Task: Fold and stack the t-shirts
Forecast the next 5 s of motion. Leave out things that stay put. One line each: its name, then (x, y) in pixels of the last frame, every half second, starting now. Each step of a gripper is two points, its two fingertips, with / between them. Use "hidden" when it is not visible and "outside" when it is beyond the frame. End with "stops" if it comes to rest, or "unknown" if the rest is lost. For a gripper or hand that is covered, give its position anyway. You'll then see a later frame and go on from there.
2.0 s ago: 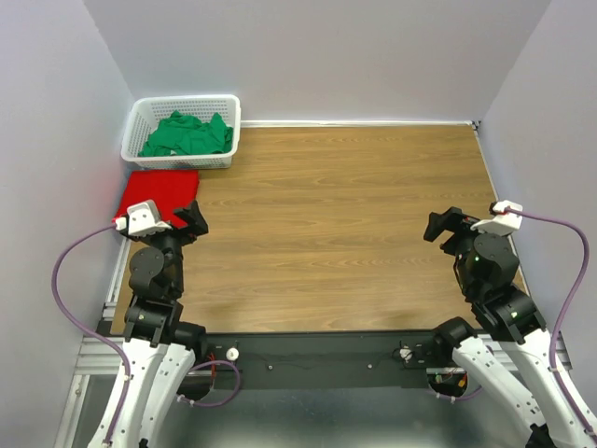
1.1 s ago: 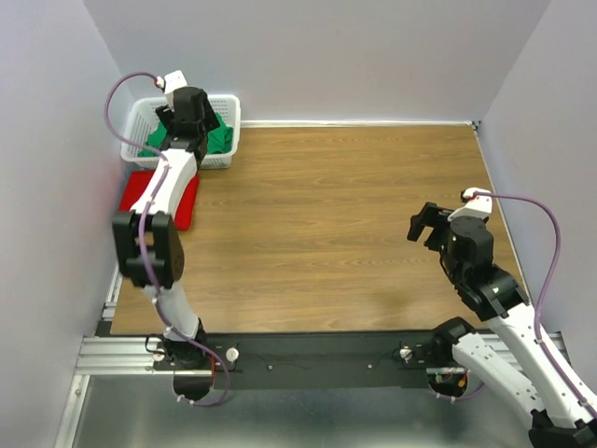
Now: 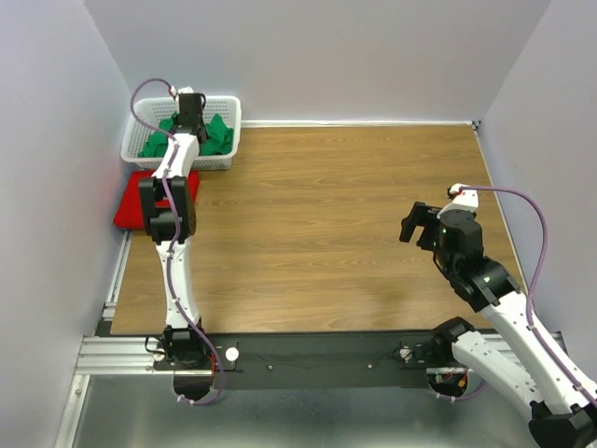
green t-shirt: (188, 137) (257, 62) (365, 211) (379, 237) (379, 238) (379, 238) (380, 236) (372, 225) stops
robot's left gripper: (194, 138)/(194, 138) outside (290, 83)/(317, 89) (230, 172)/(256, 174) (214, 191)/(239, 190) (213, 190)/(237, 188) (214, 190)/(238, 189) (223, 192)/(246, 193) (229, 196)/(251, 198) (228, 195)/(251, 197) (218, 199)/(241, 199)
robot's right gripper: (405, 220)/(437, 225) (416, 213)/(448, 219) (435, 203)/(467, 208) (376, 216)/(403, 219) (352, 256)/(364, 257) (345, 251)/(352, 254) (327, 201)/(327, 201) (301, 182)/(312, 185) (344, 220)/(356, 216) (337, 236)/(347, 228) (336, 241)/(344, 231)

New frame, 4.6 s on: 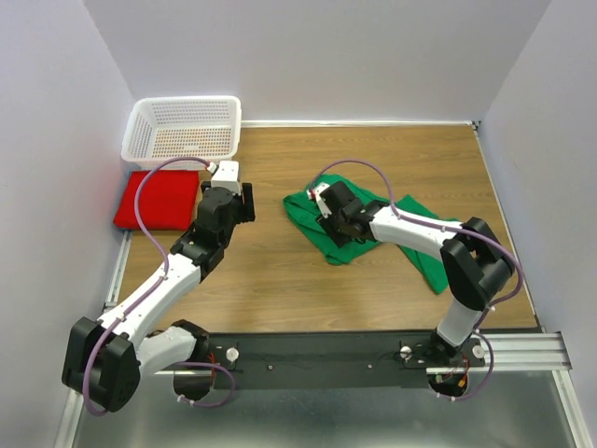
green t-shirt: (372, 224) (372, 224) (372, 224) (367, 226) (360, 229) (355, 231) (355, 231) (355, 231) (361, 221) (367, 209) (364, 212)
robot's left gripper: (227, 196)/(249, 197) (217, 200)/(240, 199) (215, 200)/(238, 199) (209, 198)/(232, 195) (190, 194)/(214, 188) (237, 203)/(256, 203) (269, 245)/(279, 247) stops
robot's right gripper: (337, 238)/(346, 230) (336, 242)/(344, 232) (342, 233)/(344, 230) (313, 239)/(313, 239) (256, 257)/(258, 256) (324, 223)/(332, 223) (394, 227)/(409, 232) (413, 248)/(425, 255) (429, 222)/(429, 222) (445, 133)/(460, 139) (451, 219)/(458, 228)

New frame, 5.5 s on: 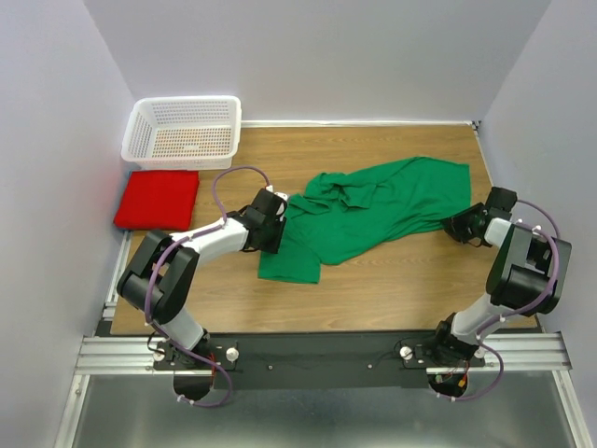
robot's left gripper: (269, 246)/(277, 248) (268, 246)/(276, 248) (267, 246)/(275, 248) (264, 245)/(272, 247) (263, 243)/(271, 245) (260, 234)/(269, 236) (244, 213)/(255, 214) (240, 212)/(251, 212) stops
robot's right gripper: (443, 222)/(446, 229) (444, 224)/(444, 224) (471, 205)/(471, 205) (471, 220)/(471, 220) (467, 176)/(467, 177) (430, 197)/(440, 204) (339, 234)/(349, 236) (311, 204)/(320, 206) (394, 174)/(402, 180) (447, 228)/(453, 237) (440, 235)/(445, 244)

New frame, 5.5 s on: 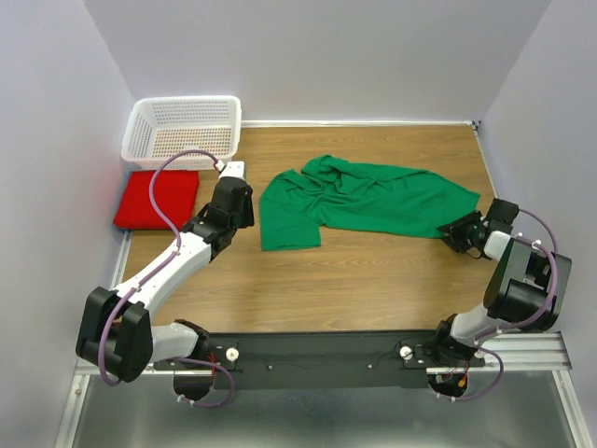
green t-shirt: (360, 201) (360, 202) (361, 203) (364, 205) (364, 205) (364, 205) (364, 205) (364, 173) (321, 128) (296, 178) (337, 232)
robot's left gripper: (239, 211)/(250, 211) (240, 211)/(250, 211) (247, 221)/(260, 221) (248, 243)/(262, 243) (249, 242)/(260, 243) (255, 241)/(258, 241) (254, 233)/(254, 233) (233, 95)/(233, 95) (146, 57)/(146, 57) (49, 82)/(49, 82) (231, 116)/(231, 116)
robot's right gripper: (439, 229)/(443, 238) (440, 238)/(440, 238) (447, 234)/(447, 234) (435, 244)/(435, 244) (432, 246)/(432, 246) (431, 247)/(431, 247) (433, 242)/(433, 242) (462, 161)/(462, 161) (517, 82)/(517, 82) (567, 77)/(567, 77) (464, 153)/(464, 153)

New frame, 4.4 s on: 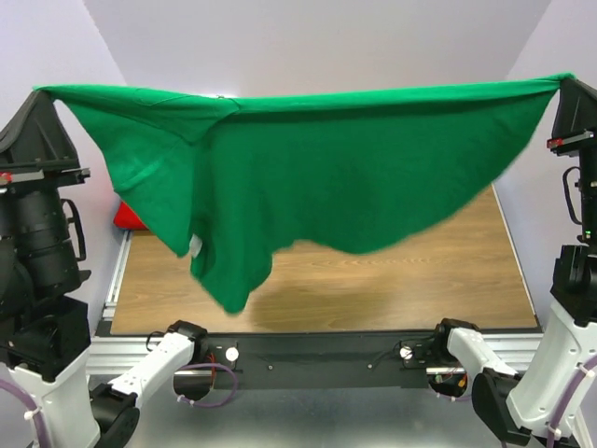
green t-shirt: (288, 168) (335, 229) (344, 243) (347, 239) (349, 235) (350, 236) (350, 240) stops
robot's left gripper: (38, 86)/(38, 86) (214, 104)/(214, 104) (270, 136)/(270, 136) (272, 134)/(272, 134) (266, 149)/(266, 149) (262, 178)/(262, 178) (273, 200)/(273, 200) (273, 201)/(273, 201) (276, 206)/(276, 206) (284, 208)/(284, 208) (283, 217)/(283, 217)
robot's right gripper: (570, 75)/(570, 75) (475, 136)/(475, 136) (445, 182)/(445, 182) (453, 173)/(453, 173) (457, 179)/(457, 179) (458, 197)/(458, 197) (456, 203)/(456, 203) (455, 210)/(455, 210) (454, 212)/(454, 212) (454, 211)/(454, 211) (450, 207)/(460, 214)

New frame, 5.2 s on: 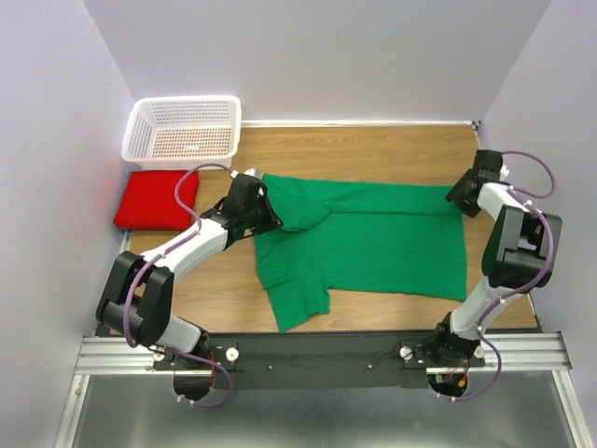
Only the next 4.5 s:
robot's left gripper: (282, 223)/(282, 223) (290, 227)/(290, 227) (296, 187)/(296, 187) (292, 181)/(292, 181) (291, 174)/(291, 174) (292, 174)/(292, 174) (291, 177)/(291, 177) (288, 182)/(288, 182) (283, 204)/(283, 204) (282, 223)/(282, 223)
robot's right gripper: (450, 201)/(462, 211) (371, 189)/(381, 194) (328, 217)/(335, 217) (308, 217)/(315, 215) (305, 207)/(313, 205) (308, 208)/(312, 206) (311, 206)/(311, 206) (315, 204)/(315, 204) (324, 218)/(324, 218) (330, 223)/(330, 223)

